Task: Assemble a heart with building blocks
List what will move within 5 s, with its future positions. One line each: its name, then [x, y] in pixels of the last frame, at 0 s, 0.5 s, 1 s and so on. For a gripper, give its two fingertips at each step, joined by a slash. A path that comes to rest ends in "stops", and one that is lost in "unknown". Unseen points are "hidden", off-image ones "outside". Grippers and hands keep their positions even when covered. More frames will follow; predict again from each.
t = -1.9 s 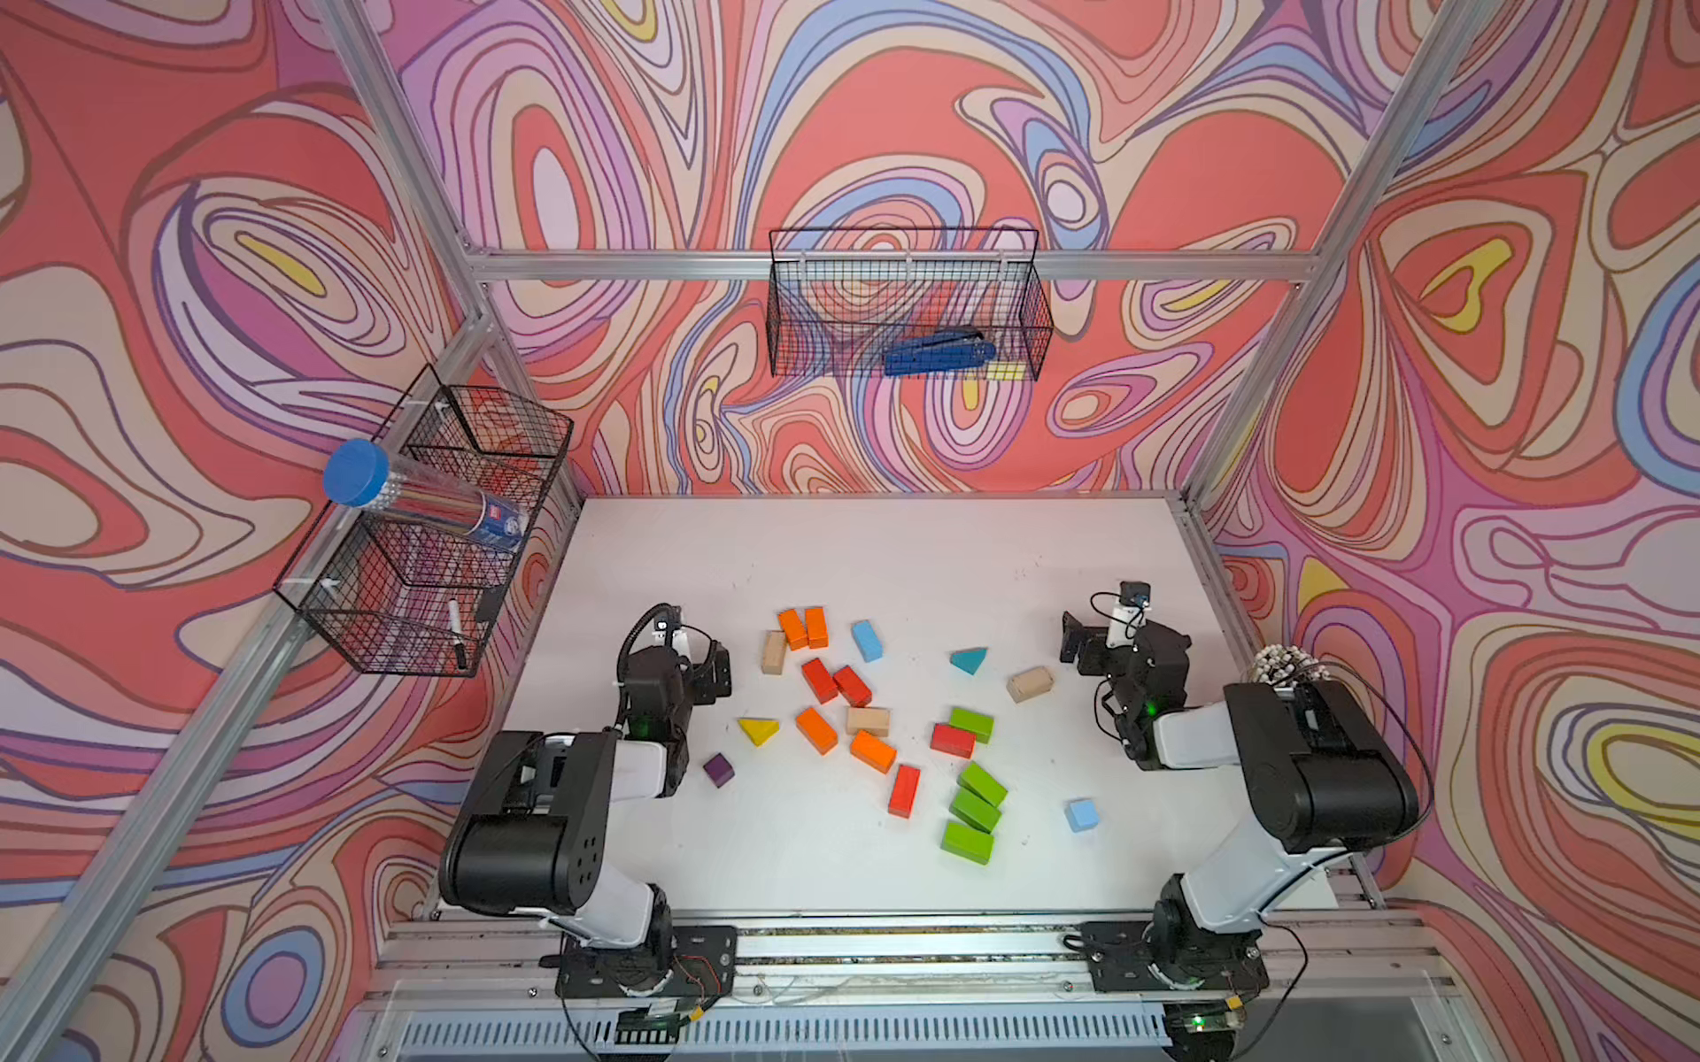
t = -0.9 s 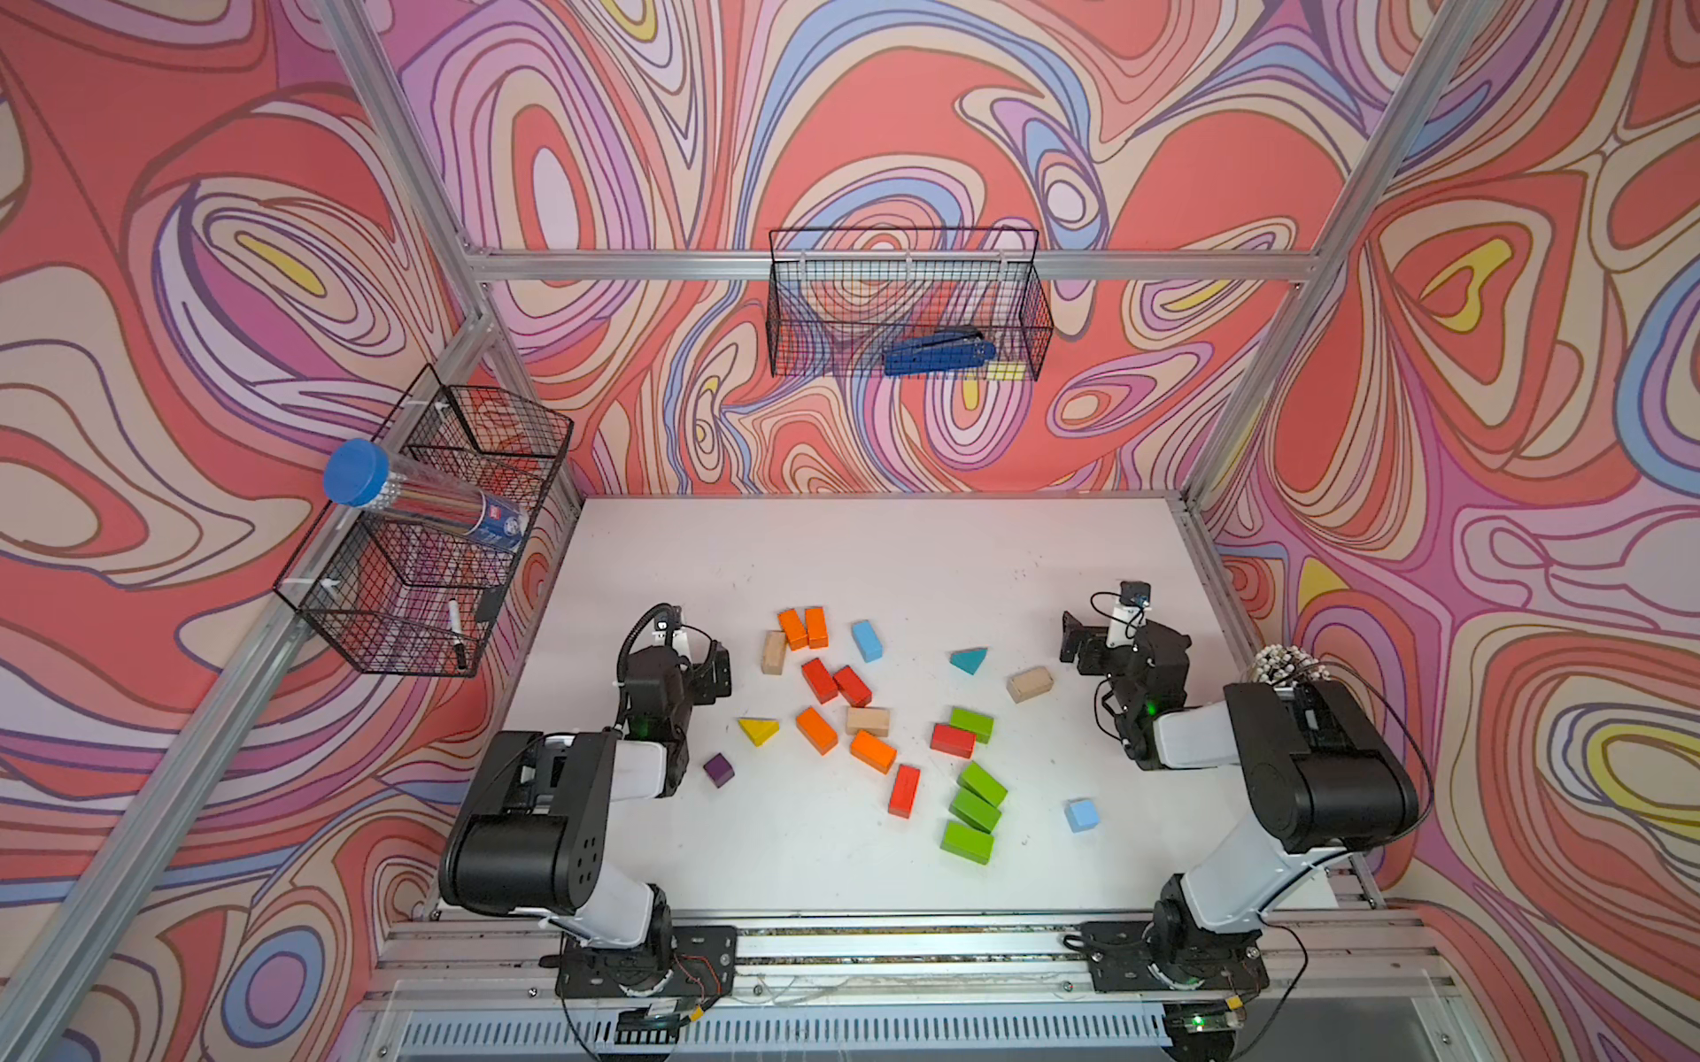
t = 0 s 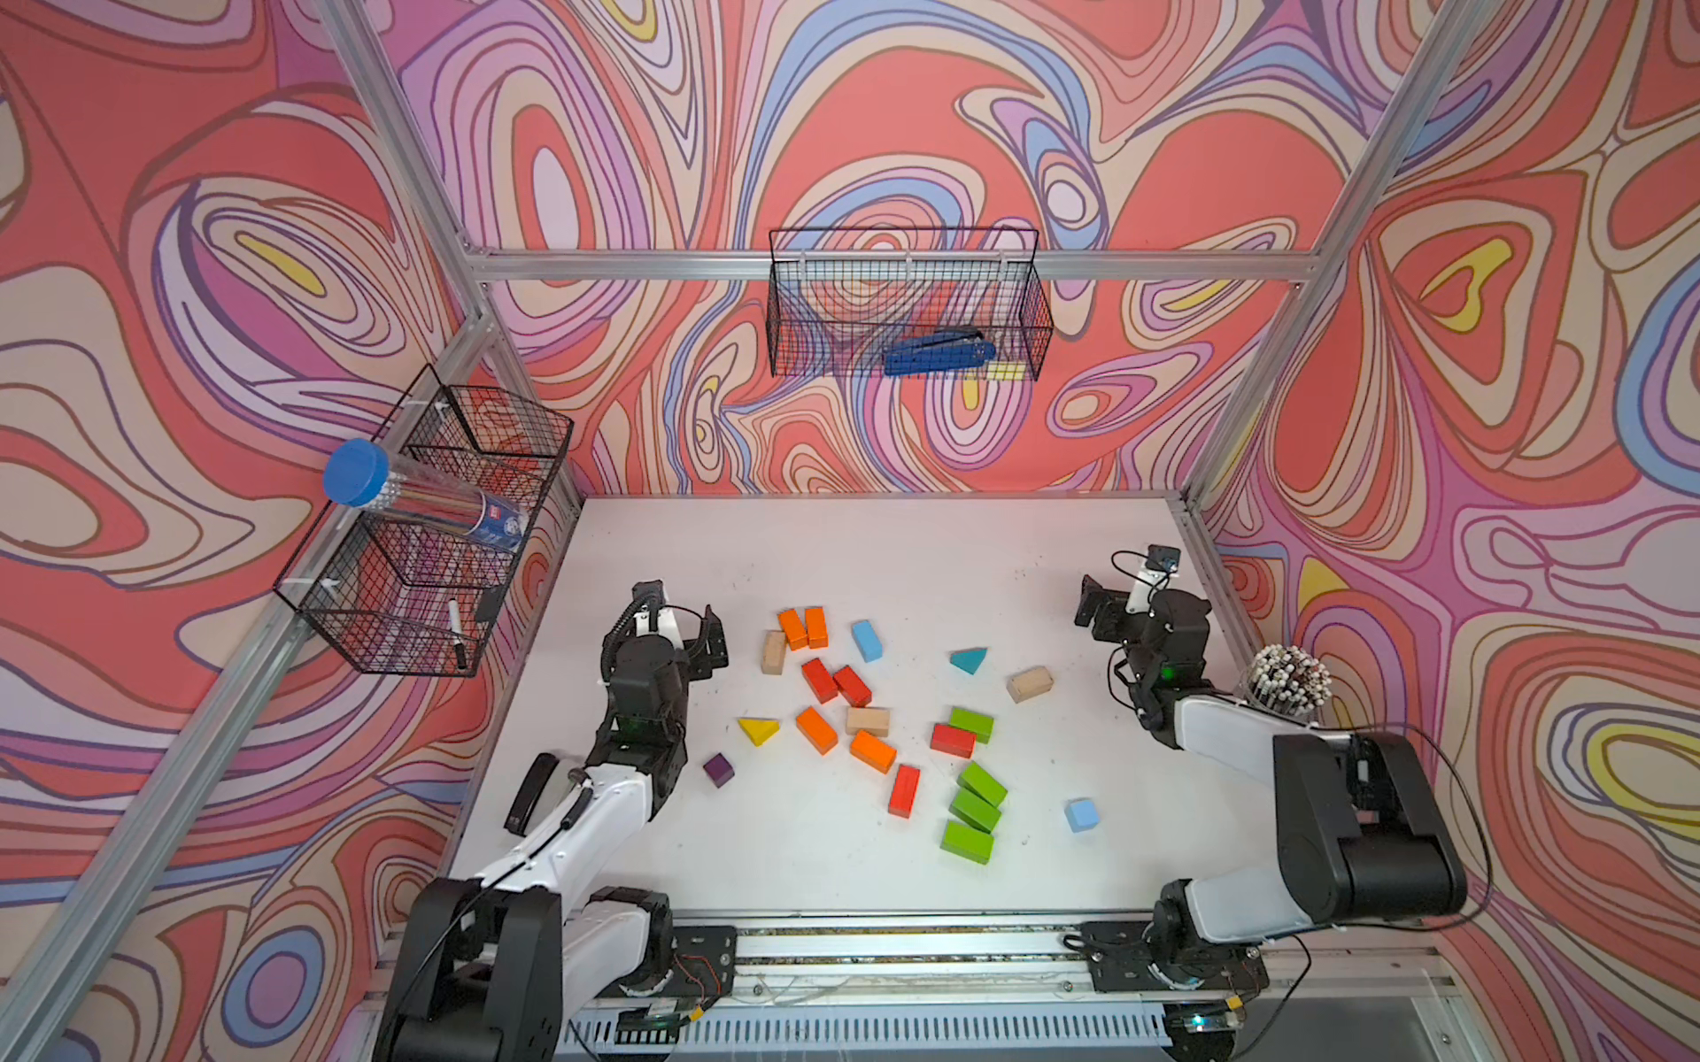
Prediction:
robot's left gripper: [638, 618]/[708, 610] [707, 590]/[778, 590] [754, 591]/[819, 605] [774, 617]/[834, 634] [790, 631]/[844, 650] stops
robot's right gripper: [1085, 581]/[1148, 589] [1072, 570]/[1130, 583] [1041, 582]/[1092, 591] [971, 621]/[1022, 617] [956, 645]/[1009, 639] [947, 649]/[996, 642] [949, 657]/[993, 649] [950, 657]/[988, 650] [954, 653]/[990, 648] [948, 636]/[983, 633] [945, 633]/[980, 631]

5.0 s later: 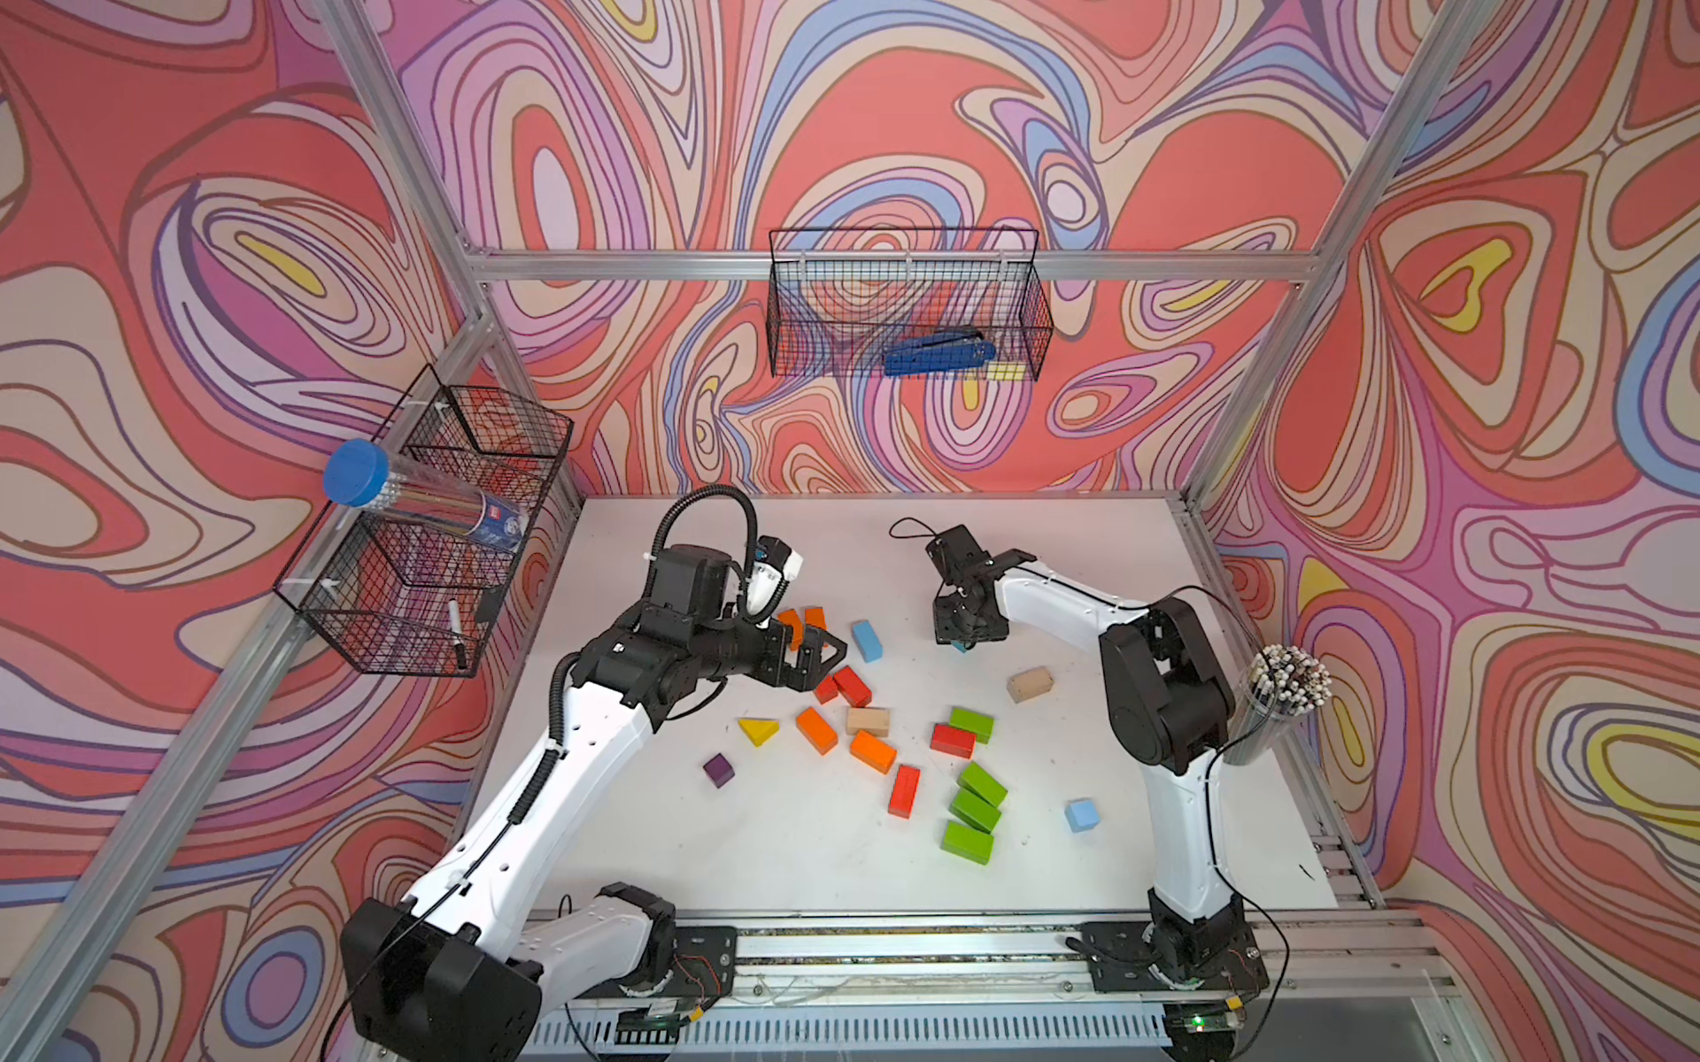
robot's right gripper: [945, 633]/[980, 631] [945, 641]/[995, 637] [992, 667]/[1048, 669] [999, 674]/[1052, 686] [1001, 671]/[1042, 682] [1007, 677]/[1046, 680] [1009, 682]/[1041, 683] [1015, 683]/[1038, 682] [1005, 667]/[1025, 665] [945, 615]/[963, 609] [921, 624]/[937, 615]

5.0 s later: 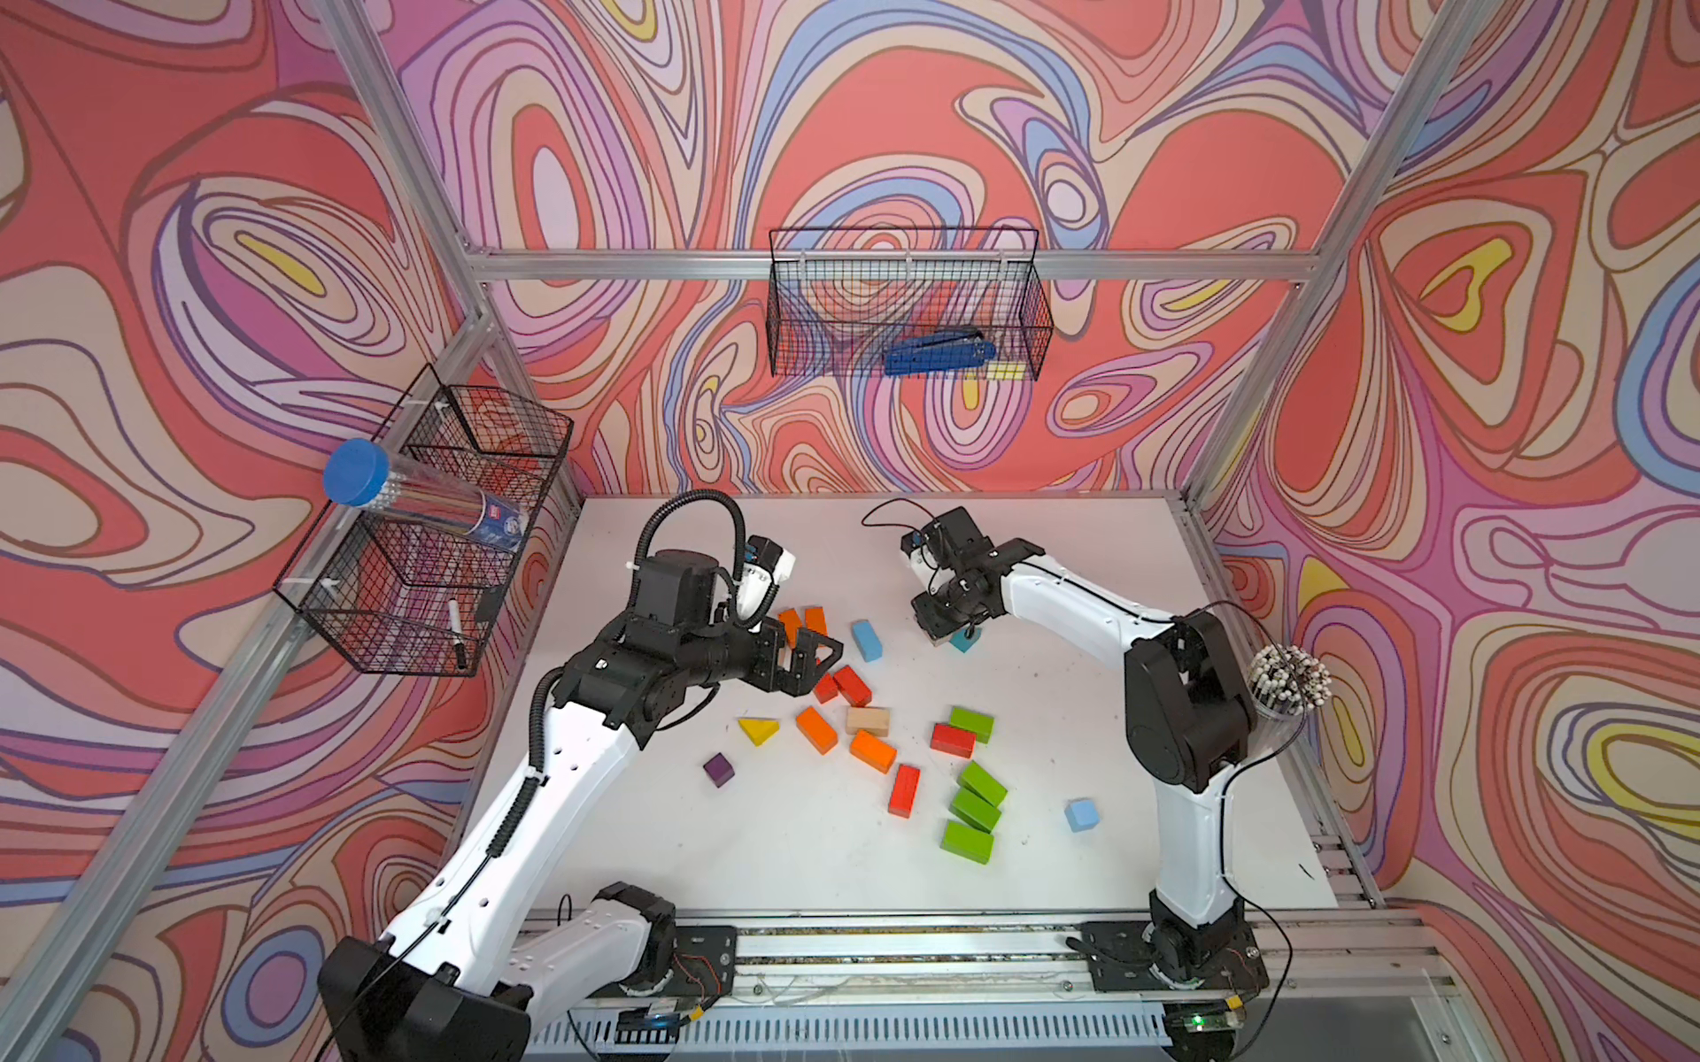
robot's right gripper: [921, 624]/[937, 615] [916, 626]/[930, 615] [918, 636]/[932, 625] [918, 639]/[932, 628] [919, 636]/[933, 626] [920, 635]/[934, 624] [918, 636]/[935, 622] [912, 631]/[935, 615] [893, 606]/[925, 596] [861, 604]/[894, 599] [853, 627]/[886, 621]

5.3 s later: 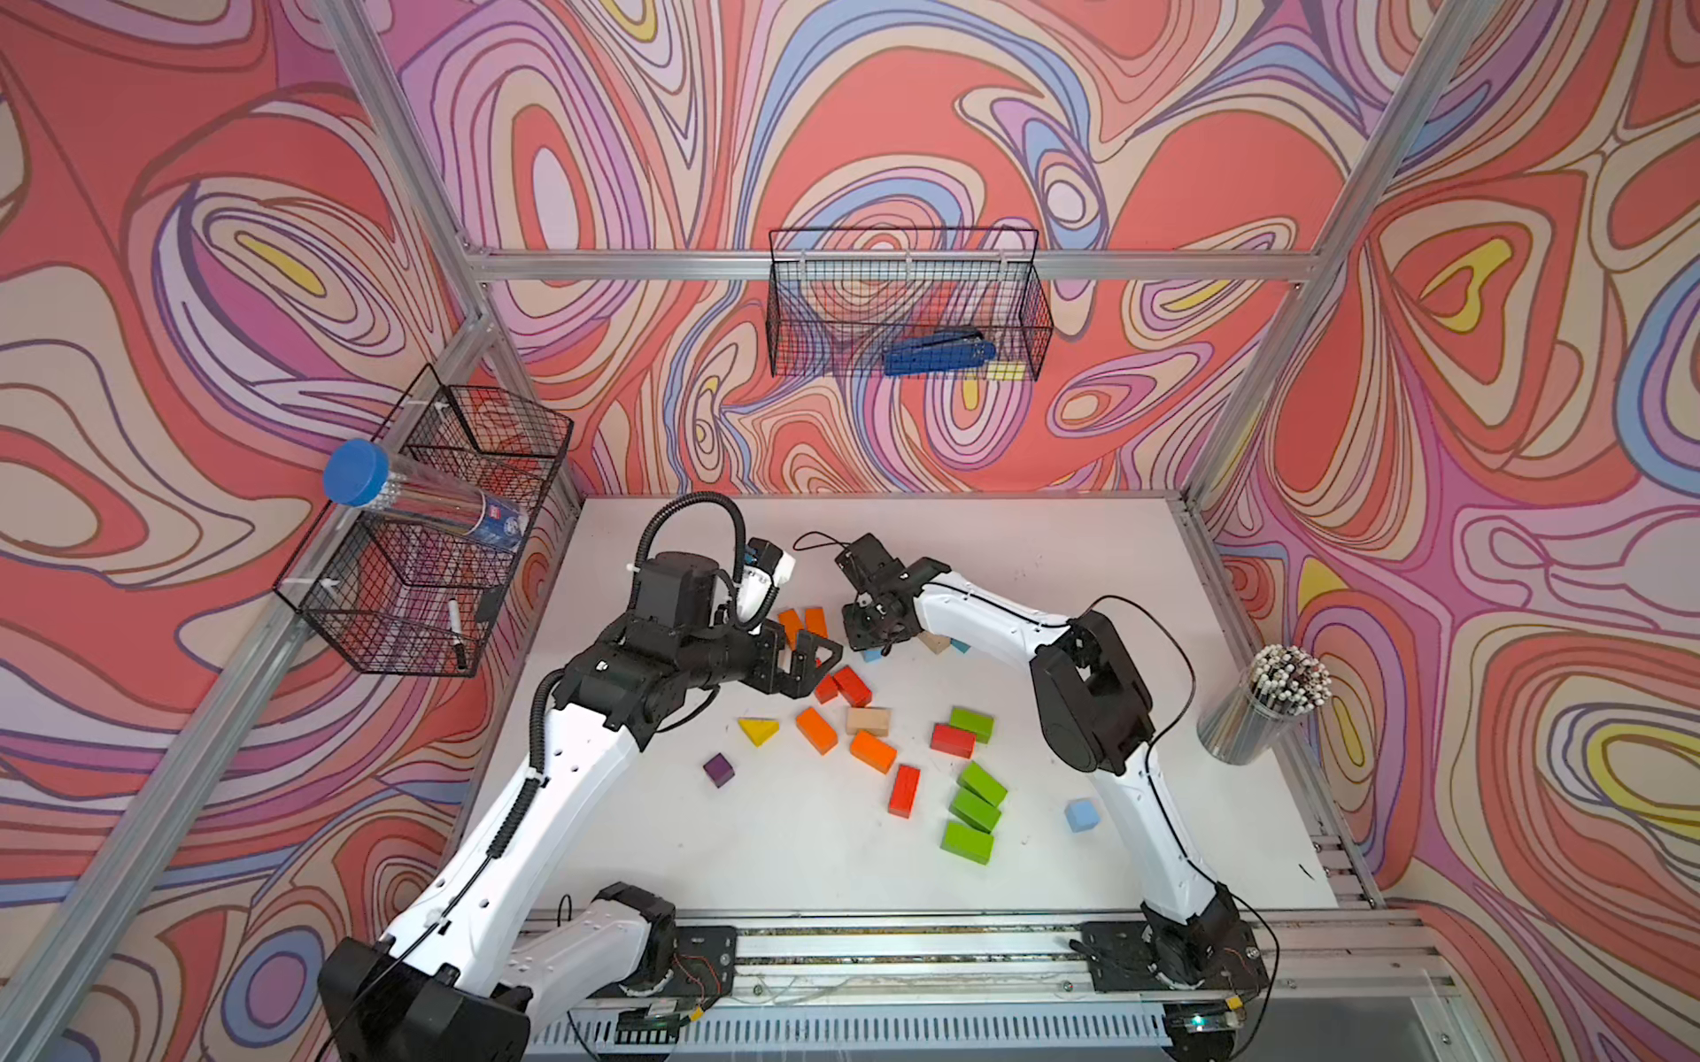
light blue rectangular block: [866, 640] hidden hidden hidden [999, 640] [1004, 637] [1003, 637] stops
robot's right gripper: [854, 636]/[879, 630] [861, 633]/[879, 629] [902, 621]/[920, 618] [994, 631]/[1013, 634] [993, 627]/[1011, 631] [988, 616]/[1017, 624] [1006, 631]/[1024, 633] stops

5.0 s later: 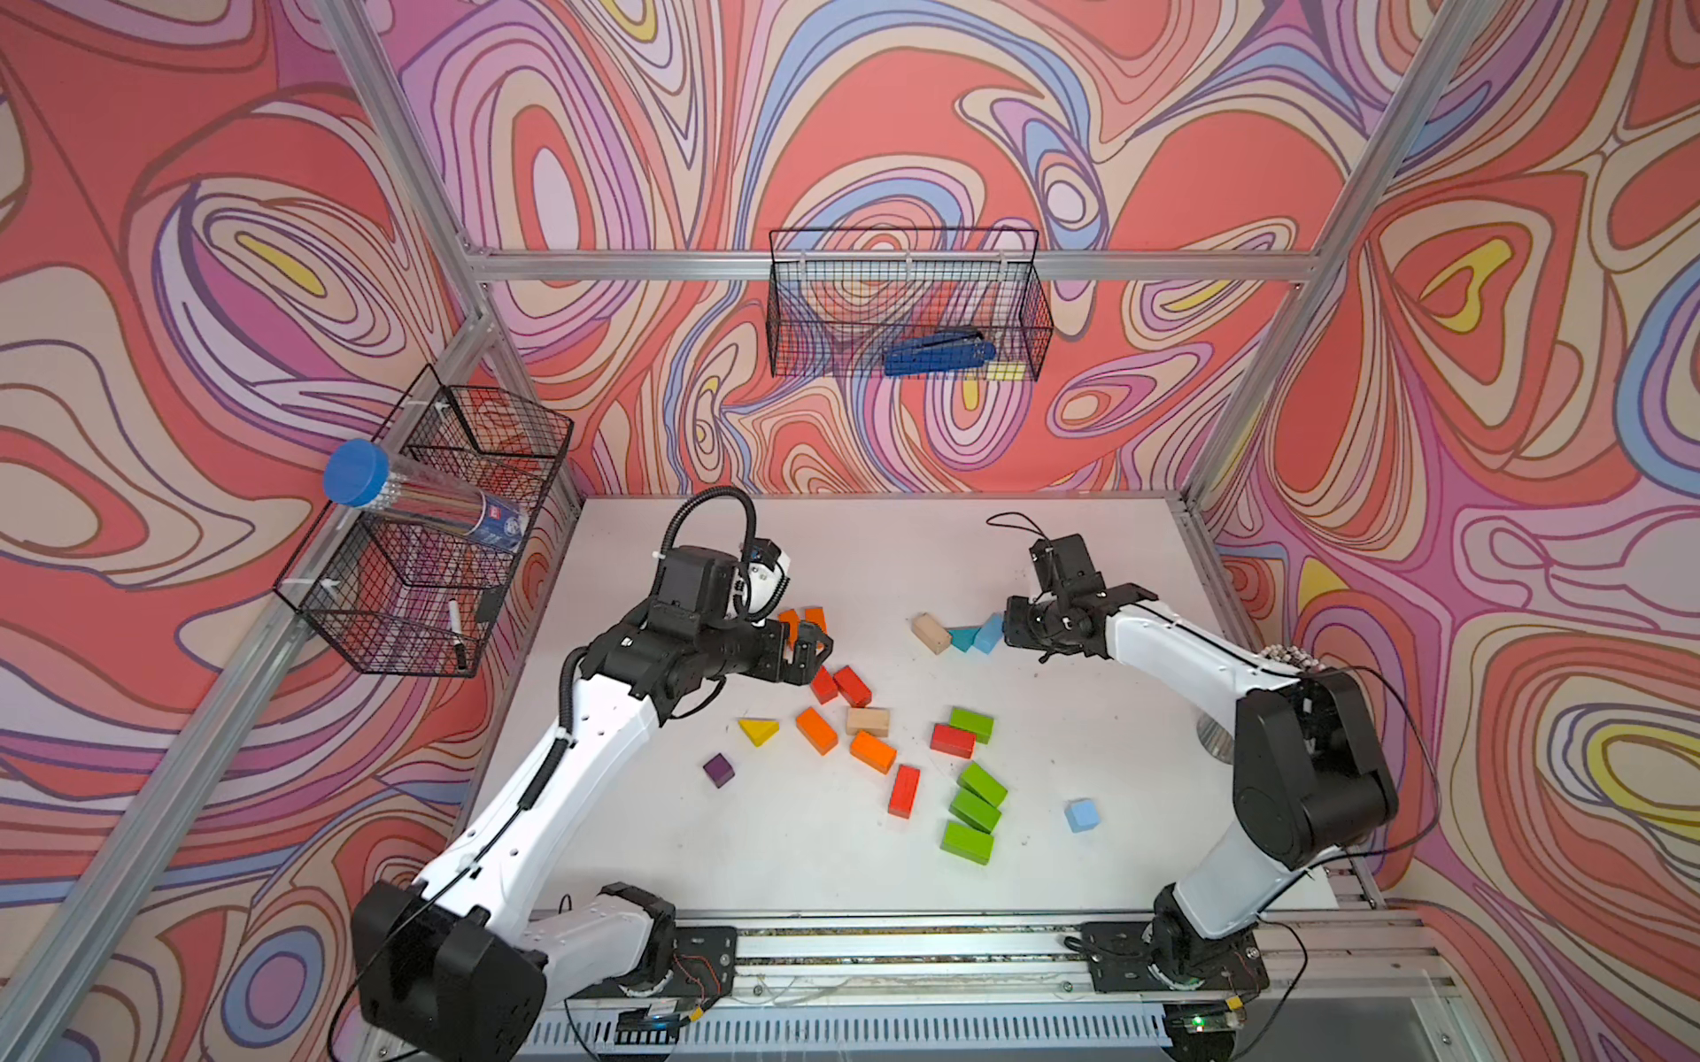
orange rectangular block: [815, 627] hidden [815, 627] [815, 627] [815, 627] [831, 634] [868, 650] [898, 648] stops
robot's left gripper: [770, 633]/[831, 646] [784, 634]/[832, 633] [801, 621]/[835, 621] [807, 624]/[835, 624] [811, 622]/[834, 623] [825, 625]/[842, 628] [864, 640]/[879, 648] [892, 636]/[904, 647] stops
robot's right gripper: [1004, 627]/[1026, 630] [997, 639]/[1025, 641] [999, 648]/[1029, 650] [1002, 650]/[1033, 651] [1004, 655]/[1034, 656] [1001, 651]/[1041, 652] [995, 658]/[1040, 659] stops

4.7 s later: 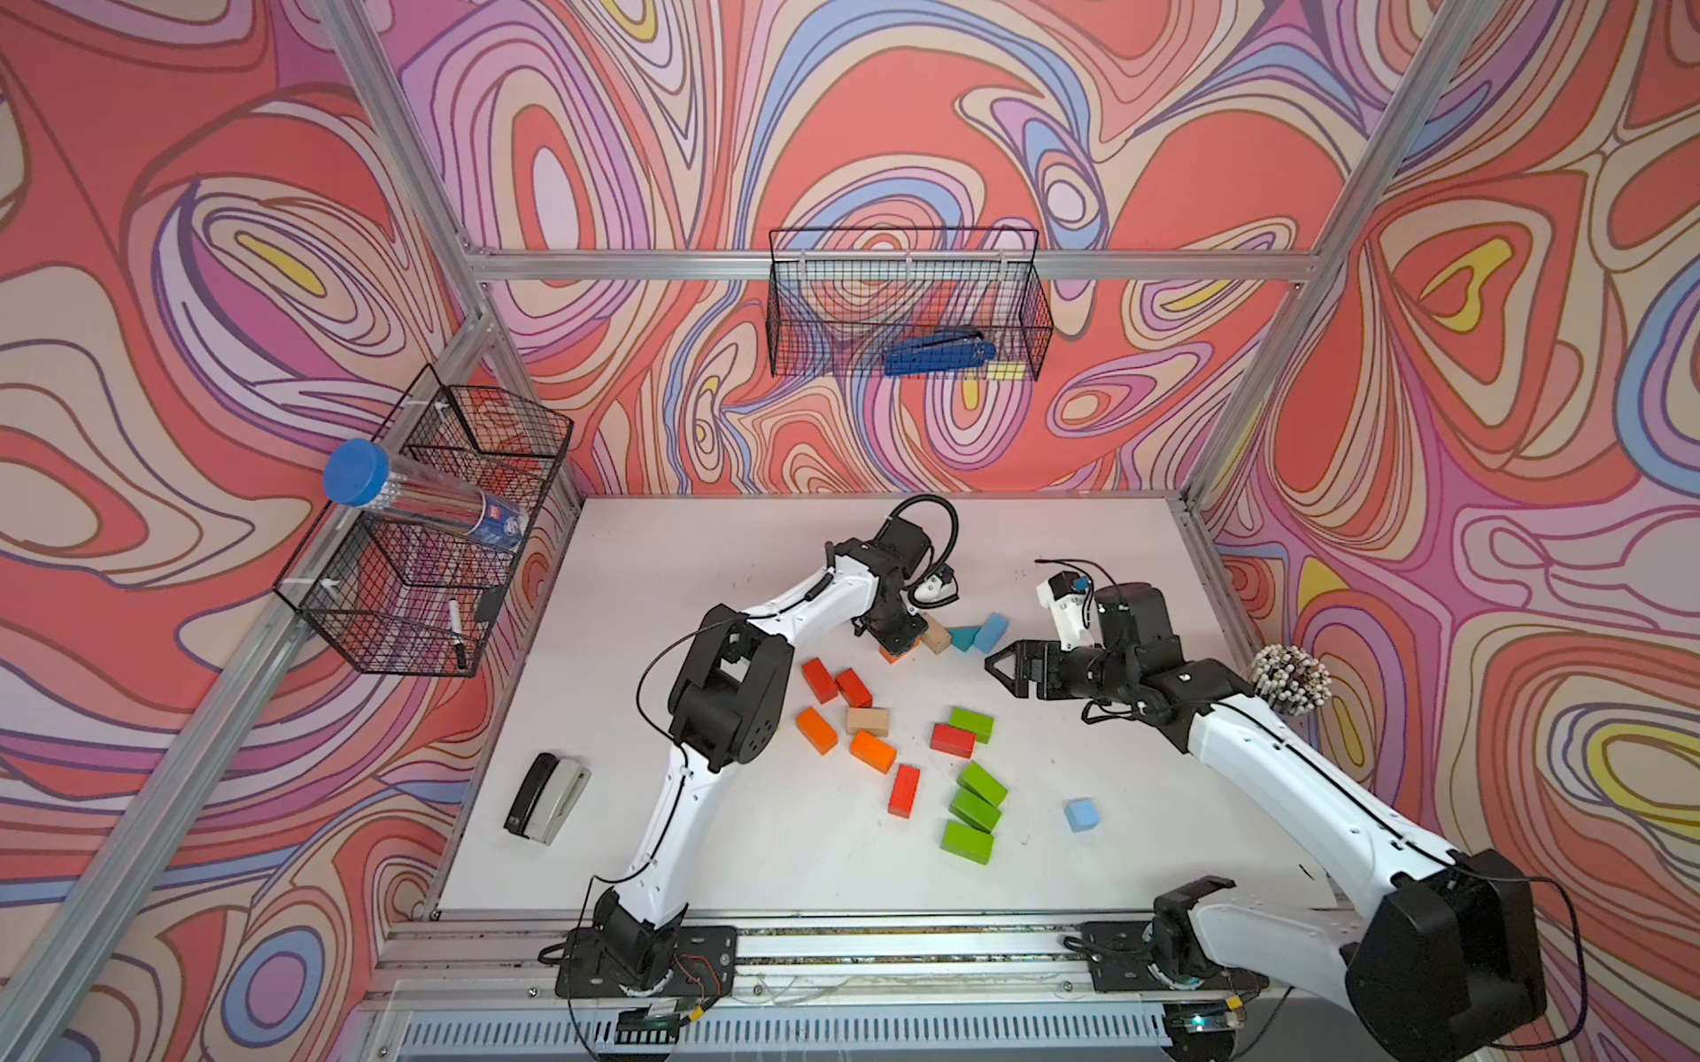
green rectangular block: [972, 722] [972, 722] [972, 722] [972, 722] [972, 722] hidden hidden hidden [1021, 673] [1022, 662] [1023, 656]
robot's left gripper: [899, 635]/[911, 647] [901, 633]/[912, 645] [897, 630]/[918, 651] [878, 595]/[931, 627] stops
robot's right gripper: [987, 663]/[1032, 663] [987, 663]/[1032, 663] [987, 663]/[1032, 663] [984, 683]/[1027, 685] [972, 735]/[1009, 728] [962, 727]/[999, 717] [958, 715]/[976, 708] [997, 702]/[1017, 697] [1010, 668]/[1029, 665] [1006, 664]/[1041, 659] [1027, 680]/[1060, 678]

